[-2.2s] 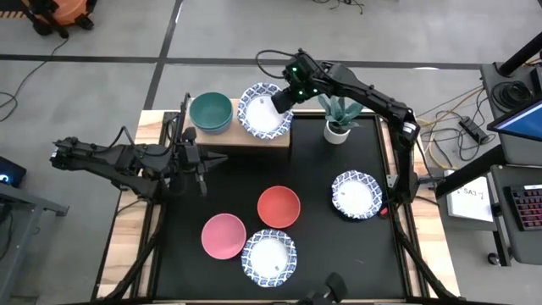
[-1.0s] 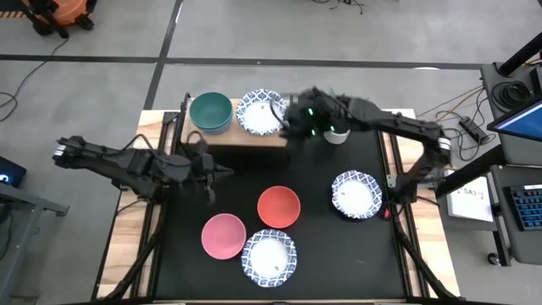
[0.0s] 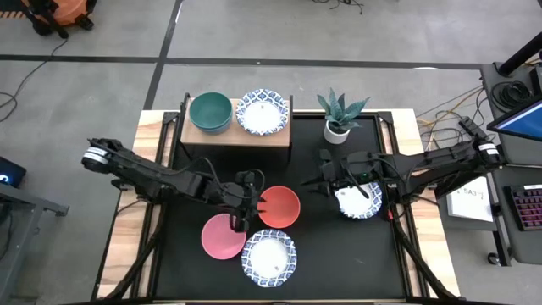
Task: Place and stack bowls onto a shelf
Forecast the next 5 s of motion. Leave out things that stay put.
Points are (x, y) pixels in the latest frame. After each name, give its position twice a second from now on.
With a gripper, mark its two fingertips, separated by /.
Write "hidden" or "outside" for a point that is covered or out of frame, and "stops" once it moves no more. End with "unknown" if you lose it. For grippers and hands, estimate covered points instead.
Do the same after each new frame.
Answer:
red bowl: (279, 207) (279, 207) (279, 207) (278, 207) (275, 206) (253, 172) (226, 130) (205, 96) (208, 98) (210, 100) (212, 102)
left gripper: (266, 212)/(267, 201) (267, 214)/(272, 199) (264, 213)/(273, 199) (263, 209)/(268, 203) (261, 206)/(264, 202) (239, 176)/(242, 172) (213, 138)/(216, 134) (193, 108)/(195, 104) (196, 110)/(198, 106) (199, 111)/(201, 108) (200, 113)/(203, 109)

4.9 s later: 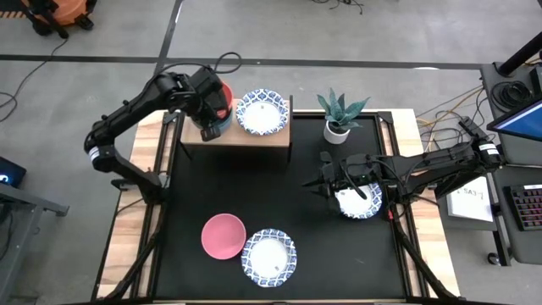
left gripper: (200, 112)/(202, 108) (198, 117)/(205, 109) (218, 109)/(226, 100) (231, 104)/(233, 98) (235, 111)/(235, 107) (235, 114)/(235, 111) (231, 119)/(231, 116) (227, 152)/(227, 149) (235, 172)/(235, 167) stops
right gripper: (302, 186)/(308, 191) (302, 186)/(308, 191) (302, 186)/(308, 193) (302, 190)/(310, 197) (302, 190)/(310, 197) (302, 190)/(310, 197) (302, 190)/(310, 197) (302, 190)/(310, 197) (310, 188)/(318, 197) (325, 186)/(332, 197) (333, 188)/(339, 196)

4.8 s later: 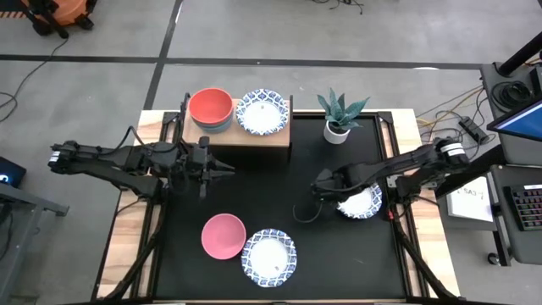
blue patterned paper plate: (357, 195) (356, 193) (348, 195) (318, 201) (289, 167) (271, 125) (263, 112) stops
left gripper: (235, 173)/(235, 169) (235, 171)/(235, 167) (235, 171)/(235, 166) (235, 171)/(235, 166) (236, 169)/(236, 164) (234, 164)/(234, 159) stops
right gripper: (332, 186)/(340, 197) (334, 190)/(339, 195) (332, 194)/(335, 197) (321, 200)/(323, 204) (307, 175)/(309, 179) (291, 135)/(293, 139) (283, 121)/(284, 125) (281, 121)/(283, 126) stops

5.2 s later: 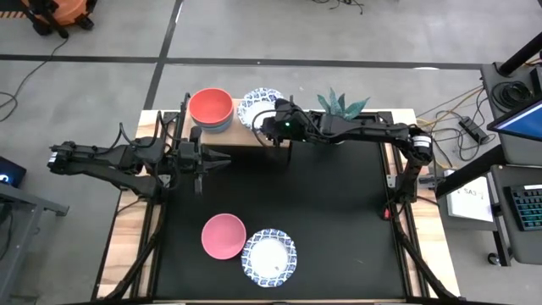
pink bowl: (224, 236) (224, 236) (224, 236) (224, 236) (224, 236) (224, 236) (224, 236) (220, 242) (224, 210) (220, 146) (216, 114)
left gripper: (231, 162)/(231, 157) (231, 162)/(231, 157) (233, 167)/(233, 162) (240, 189)/(240, 184) (211, 219)/(218, 209) (213, 224)/(221, 211) (216, 222)/(220, 217) (215, 224)/(218, 220) (211, 192)/(214, 187) (203, 131)/(206, 127) (198, 101)/(201, 98)
right gripper: (278, 122)/(282, 130) (277, 122)/(282, 132) (278, 131)/(283, 141) (288, 165)/(293, 176) (290, 171)/(297, 184) (291, 174)/(299, 186) (292, 174)/(300, 187) (291, 175)/(300, 188) stops

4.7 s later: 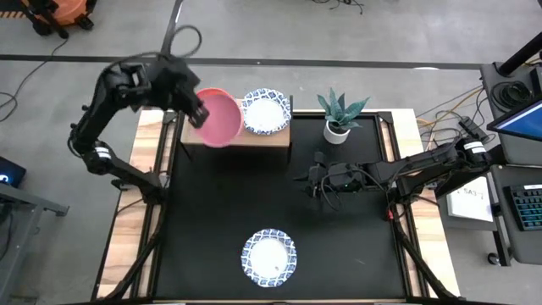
pink bowl: (218, 119) (215, 110) (212, 100) (210, 98) (209, 100) stops
left gripper: (200, 106)/(202, 103) (197, 98)/(200, 95) (194, 91)/(197, 88) (193, 89)/(196, 85) (195, 83)/(199, 75) (201, 78)/(205, 67) (203, 92)/(207, 83) (208, 91)/(213, 81) (219, 88)/(225, 78) (220, 95)/(224, 87) (226, 126)/(227, 120)

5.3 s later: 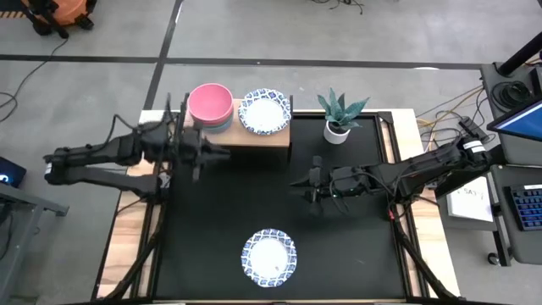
blue patterned paper plate: (269, 258) (269, 258) (269, 258) (269, 258) (268, 259) (266, 253) (260, 211) (265, 127) (267, 105) stops
left gripper: (230, 158)/(230, 152) (231, 174)/(231, 169) (231, 177)/(231, 172) (231, 176)/(231, 172) (231, 176)/(231, 172) (228, 175)/(228, 170) (219, 171)/(219, 167) (213, 169)/(213, 165) stops
right gripper: (290, 185)/(296, 195) (284, 203)/(292, 211) (278, 221)/(286, 230) (275, 230)/(282, 238) (276, 235)/(279, 238) (276, 230)/(279, 233) (277, 193)/(280, 196) (288, 118)/(290, 122) (288, 99)/(290, 103) stops

